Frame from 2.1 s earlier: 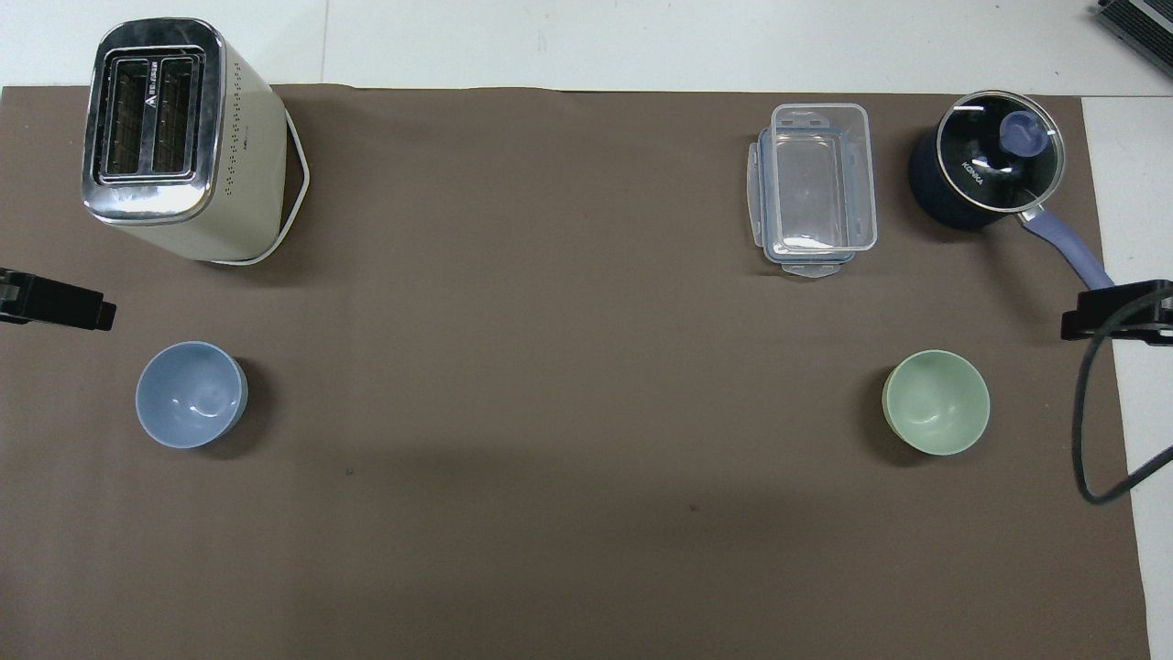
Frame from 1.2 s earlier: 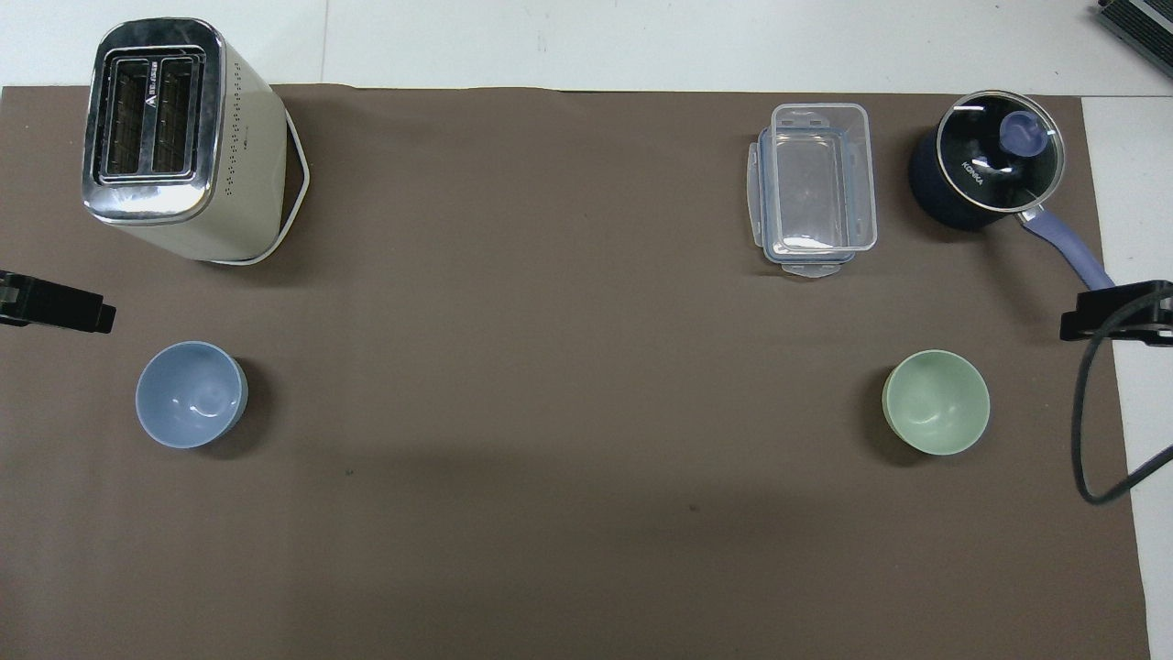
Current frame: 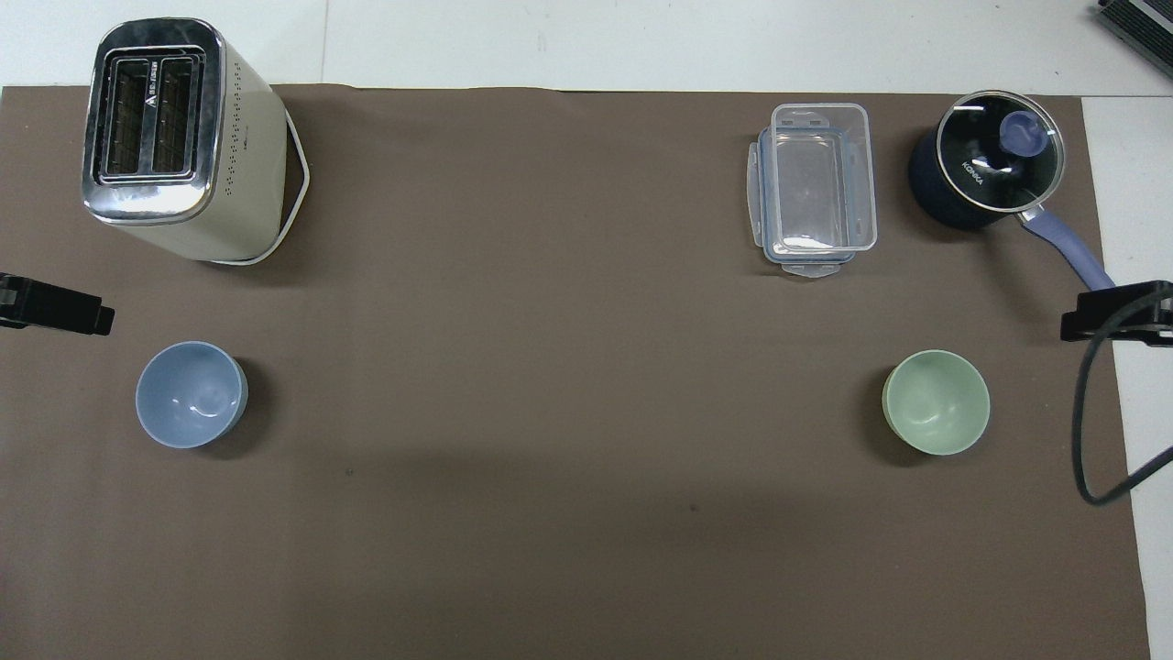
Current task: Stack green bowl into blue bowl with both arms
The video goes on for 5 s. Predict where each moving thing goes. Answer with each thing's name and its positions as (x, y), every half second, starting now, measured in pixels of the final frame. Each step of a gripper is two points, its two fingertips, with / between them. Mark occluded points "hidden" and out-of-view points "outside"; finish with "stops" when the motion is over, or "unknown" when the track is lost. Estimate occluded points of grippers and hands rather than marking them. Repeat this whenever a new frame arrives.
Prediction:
robot's left gripper: (98, 317)/outside (98, 317)/outside (98, 317)/outside (95, 317)/outside (79, 316)/outside (19, 329)/outside (65, 347)/outside (113, 360)/(40, 350) (147, 380)/(81, 370) (173, 370)/(114, 365) (163, 384)/(138, 381)

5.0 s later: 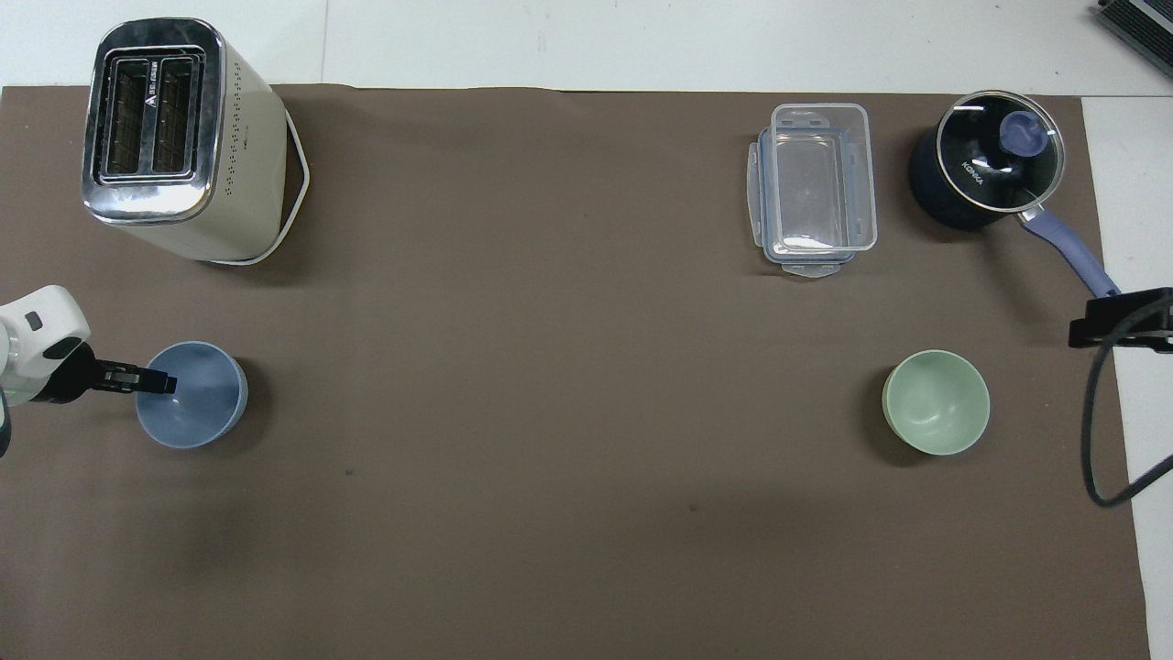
blue bowl: (191, 394) (173, 388) (291, 378) (441, 387) (523, 397) (541, 398) (534, 400) stops
green bowl: (937, 401) (937, 401) (937, 401) (937, 401) (937, 401) (937, 401) (937, 401) (937, 401) (933, 384) (930, 359) (939, 345)
robot's left gripper: (161, 386)/(139, 384) (130, 378)/(127, 377) (233, 362)/(230, 361) (397, 379)/(394, 379) (492, 393)/(489, 393) (495, 394)/(492, 394) (497, 399)/(489, 399) (496, 361)/(431, 362) (308, 330)/(225, 320) (158, 288)/(59, 276) (129, 276)/(24, 258)
robot's right gripper: outside/(1089, 331) outside/(1093, 331) outside/(1098, 331) outside/(1105, 335) (1142, 340)/(1046, 326) (1075, 336)/(994, 330) (1040, 348)/(969, 347) (1006, 362)/(941, 363) (977, 372)/(949, 372) (980, 350)/(977, 351) (989, 314)/(985, 314)

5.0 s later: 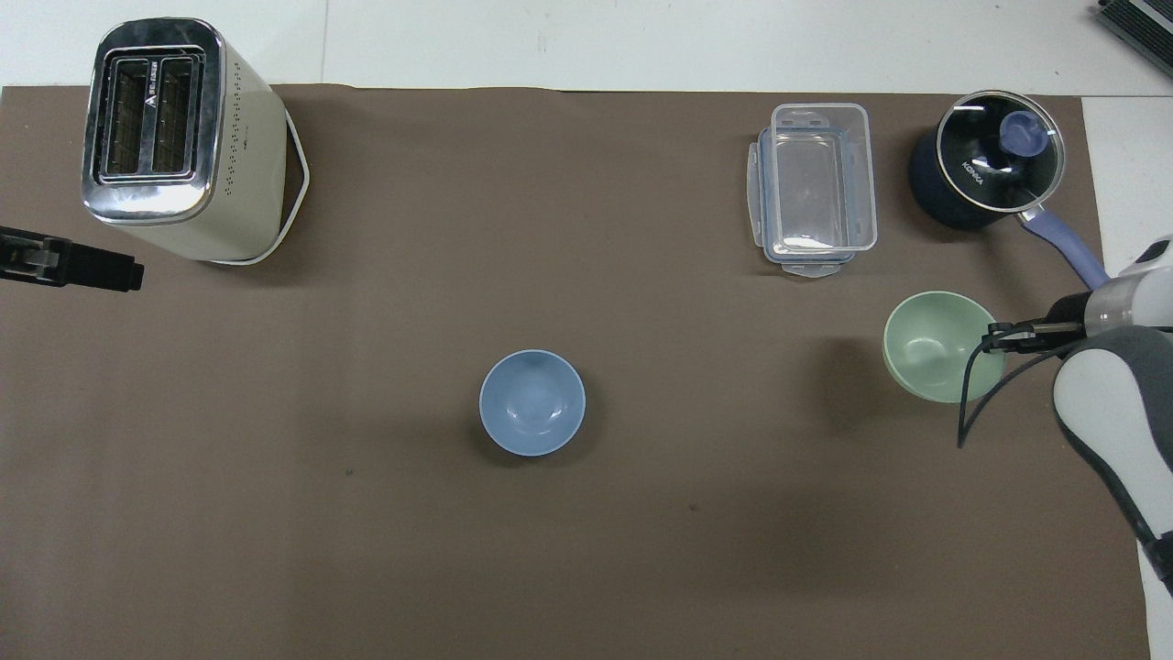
green bowl: (942, 346) (886, 323) (665, 349) (565, 367) (538, 384) (523, 389) (528, 396) stops
robot's left gripper: (130, 274)/(25, 257) (122, 294)/(16, 276) (107, 306)/(2, 291) (98, 305)/outside stops
robot's right gripper: (993, 316)/(989, 316) (851, 320)/(847, 320) (701, 340)/(697, 340) (598, 370)/(594, 371) (579, 381)/(575, 381) (576, 377)/(572, 377) (580, 383)/(576, 384) (591, 385)/(568, 387) (627, 356)/(559, 360) (767, 303)/(689, 298) (961, 291)/(871, 275)

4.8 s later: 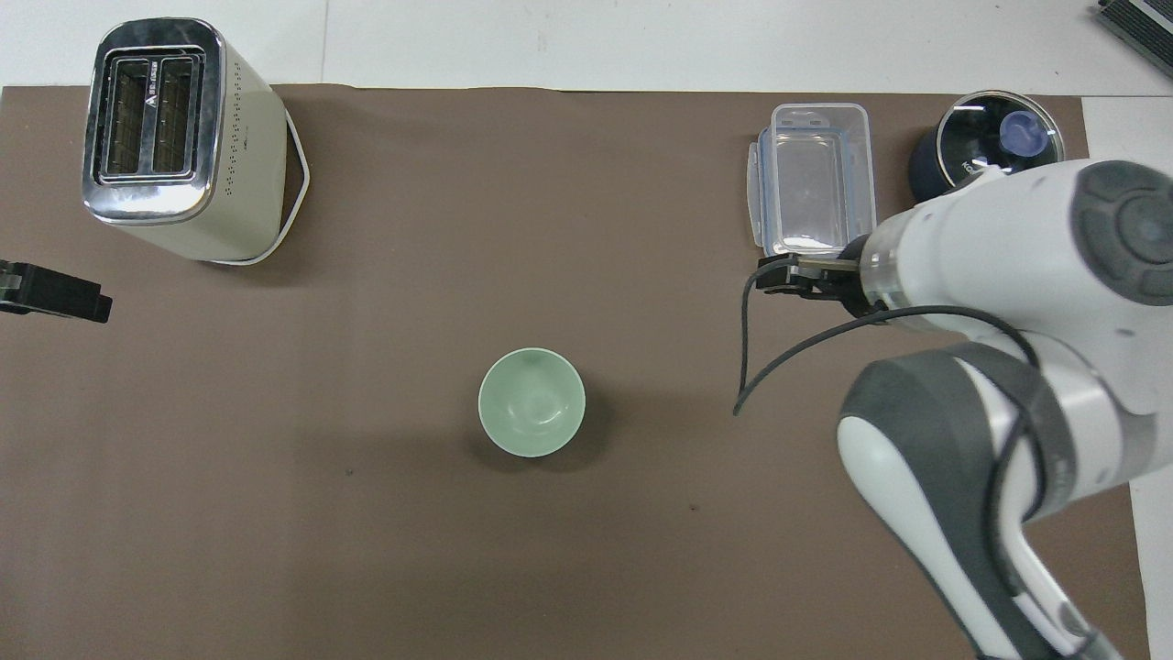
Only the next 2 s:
robot's right gripper: (893, 290)/(808, 276) (1072, 307)/(973, 285) outside/(1073, 305) outside/(1090, 314) outside/(1094, 341)

